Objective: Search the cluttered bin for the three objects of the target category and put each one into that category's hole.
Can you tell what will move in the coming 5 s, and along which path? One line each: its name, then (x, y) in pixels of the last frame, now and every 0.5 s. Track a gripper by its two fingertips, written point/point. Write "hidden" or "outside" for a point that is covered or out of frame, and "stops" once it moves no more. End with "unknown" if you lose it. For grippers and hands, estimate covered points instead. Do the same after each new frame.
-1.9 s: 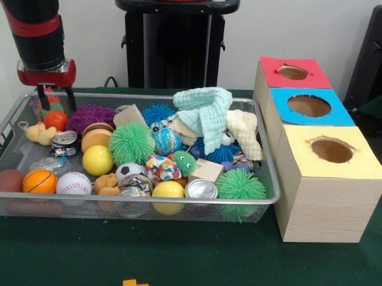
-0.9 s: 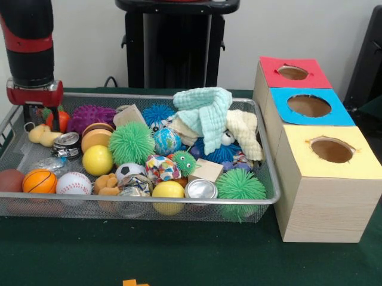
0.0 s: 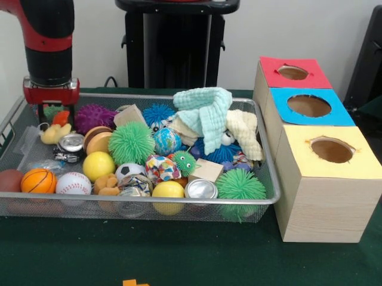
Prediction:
red-orange ball: (63, 120) (53, 120) (48, 121) (45, 121) (42, 121) (43, 121) (43, 121) (43, 121) (43, 121) hidden hidden
gripper: (66, 130)/(45, 131) (71, 114)/(50, 117) (48, 124)/(25, 125) (30, 137)/(5, 137) (28, 148)/(2, 148) (30, 166)/(5, 167) (27, 174)/(1, 175) (28, 173)/(3, 174) (33, 167)/(9, 168) (47, 159)/(24, 160) (60, 153)/(38, 155)

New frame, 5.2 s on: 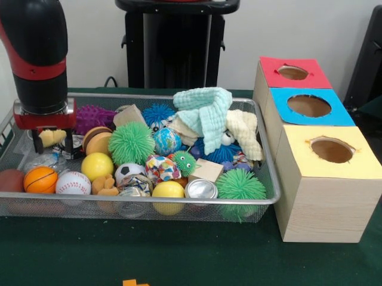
crushed clear plastic bottle: (46, 163) (46, 163) (41, 164) (34, 165) stops
gripper: (62, 153)/(40, 155) (61, 159)/(39, 160) (58, 162)/(36, 163) (50, 164)/(28, 164) (49, 164)/(27, 164) (49, 165)/(27, 164) (49, 161)/(28, 158) (71, 156)/(52, 149) (69, 133)/(51, 122) (61, 123)/(44, 113) (55, 130)/(39, 119)

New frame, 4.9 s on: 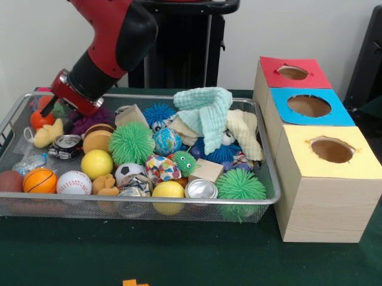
yellow plush duck: (48, 133) (38, 136) (37, 136) (35, 137) (32, 143) (32, 144) (36, 144) stops
gripper: (58, 128)/(41, 117) (45, 133)/(28, 123) (43, 134)/(26, 123) (40, 135)/(23, 124) (31, 151)/(12, 141) (21, 164)/outside (30, 169)/(9, 158) (40, 168)/(20, 157) (41, 168)/(21, 158) (39, 179)/(19, 169) (36, 189)/(16, 180)

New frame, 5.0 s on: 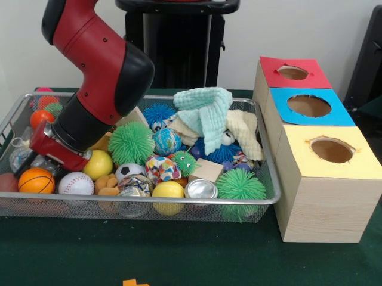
crushed clear plastic bottle: (32, 159) (30, 159) (17, 159) (15, 158) (15, 158) (16, 158) (19, 151) (22, 146) (22, 145) (22, 145) (25, 145)
yellow plush duck: (36, 146) (36, 146) hidden hidden hidden hidden (45, 145) stops
gripper: (36, 189)/(16, 180) (34, 188)/(14, 179) (19, 181)/(17, 180) (20, 180)/(20, 180) (22, 181)/(22, 181) (18, 181)/(18, 181) (13, 163)/(13, 163) (8, 142)/(8, 142) (9, 137)/(9, 137) (4, 135)/(4, 135) (10, 136)/(10, 136)

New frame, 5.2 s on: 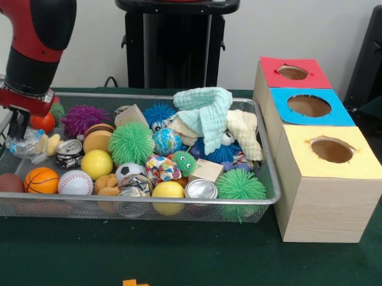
crushed clear plastic bottle: (27, 145) (25, 150) (23, 153) (29, 157) (38, 163) (40, 165) stops
yellow plush duck: (47, 145) (48, 147) (48, 148) (47, 146) (44, 144) (42, 145) (42, 144) stops
gripper: (10, 138)/(10, 138) (10, 141)/(10, 141) (7, 146)/(7, 146) (9, 146)/(9, 146) (30, 155)/(7, 151) (37, 156)/(15, 153) (40, 155)/(17, 152) (52, 156)/(29, 154) (74, 167)/(52, 167) (73, 168)/(53, 169) (92, 162)/(76, 164)

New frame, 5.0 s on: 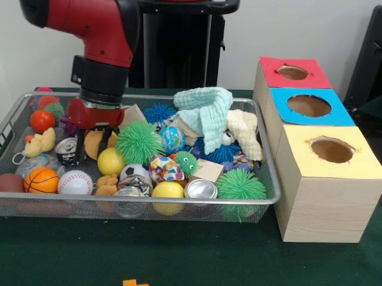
crushed clear plastic bottle: (40, 166) (39, 166) (33, 169) (32, 167) (31, 160) (42, 160) (50, 163) (51, 163) (56, 163) stops
yellow plush duck: (39, 143) (39, 143) (33, 140) stops
crushed black can: (70, 152) (69, 152) (52, 149) (51, 146) (60, 142) stops
toy hamburger: (100, 143) (98, 139) (86, 141) (88, 143) (97, 143) (91, 145) (88, 146) (89, 146) (94, 144) stops
gripper: (95, 161)/(79, 163) (105, 147)/(90, 148) (70, 153)/(53, 152) (35, 160)/(16, 157) (29, 159)/(11, 154) (26, 158)/(8, 152) (25, 157)/(7, 152) (27, 158)/(7, 152) (29, 157)/(7, 152) (30, 155)/(8, 151) (34, 156)/(12, 153)

